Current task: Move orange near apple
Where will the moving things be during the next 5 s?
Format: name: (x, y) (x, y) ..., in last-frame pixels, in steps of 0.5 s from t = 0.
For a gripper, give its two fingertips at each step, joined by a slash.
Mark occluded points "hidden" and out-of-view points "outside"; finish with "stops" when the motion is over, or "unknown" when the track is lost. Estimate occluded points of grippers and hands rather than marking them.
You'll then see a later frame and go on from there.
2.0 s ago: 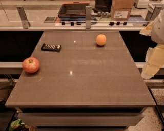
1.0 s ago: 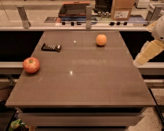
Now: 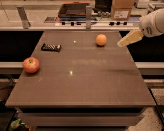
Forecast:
orange: (101, 40) (101, 40) (101, 40) (101, 40) (101, 40) (101, 40) (101, 40) (100, 40) (99, 41) stops
robot gripper: (119, 45)/(140, 19) (112, 43)/(131, 21) (109, 42)/(126, 23) (107, 42)/(123, 24) (103, 43)/(119, 27) (98, 44)/(113, 29) (96, 44)/(108, 32) (94, 44)/(104, 34) (93, 43)/(100, 36) (93, 43)/(99, 36) (93, 43)/(98, 37)

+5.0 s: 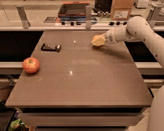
orange: (98, 41) (98, 41) (98, 41) (98, 41) (98, 41) (98, 41) (98, 41) (98, 41) (97, 39) (96, 36) (92, 36)
robot gripper: (93, 43)/(98, 37) (93, 43)/(98, 37) (93, 43)/(98, 37) (93, 43)/(98, 37) (93, 43)/(98, 37) (93, 43)/(98, 37) (93, 43)/(98, 37) (93, 43)/(98, 37) (92, 41)/(97, 34) (91, 38)/(96, 31) (86, 38)/(92, 31)

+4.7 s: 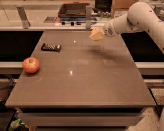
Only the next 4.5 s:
orange: (96, 35) (90, 37) (83, 41) (76, 46) (70, 52) (65, 57) (59, 61) (55, 64) (53, 65) (52, 66)
robot gripper: (90, 37)/(96, 30) (84, 40)/(90, 32) (77, 44)/(83, 36) (70, 50)/(76, 41) (64, 56)/(70, 47) (58, 62)/(65, 51) (52, 66)/(59, 55) (48, 68)/(55, 57) (47, 69)/(54, 58) (45, 70)/(52, 59)

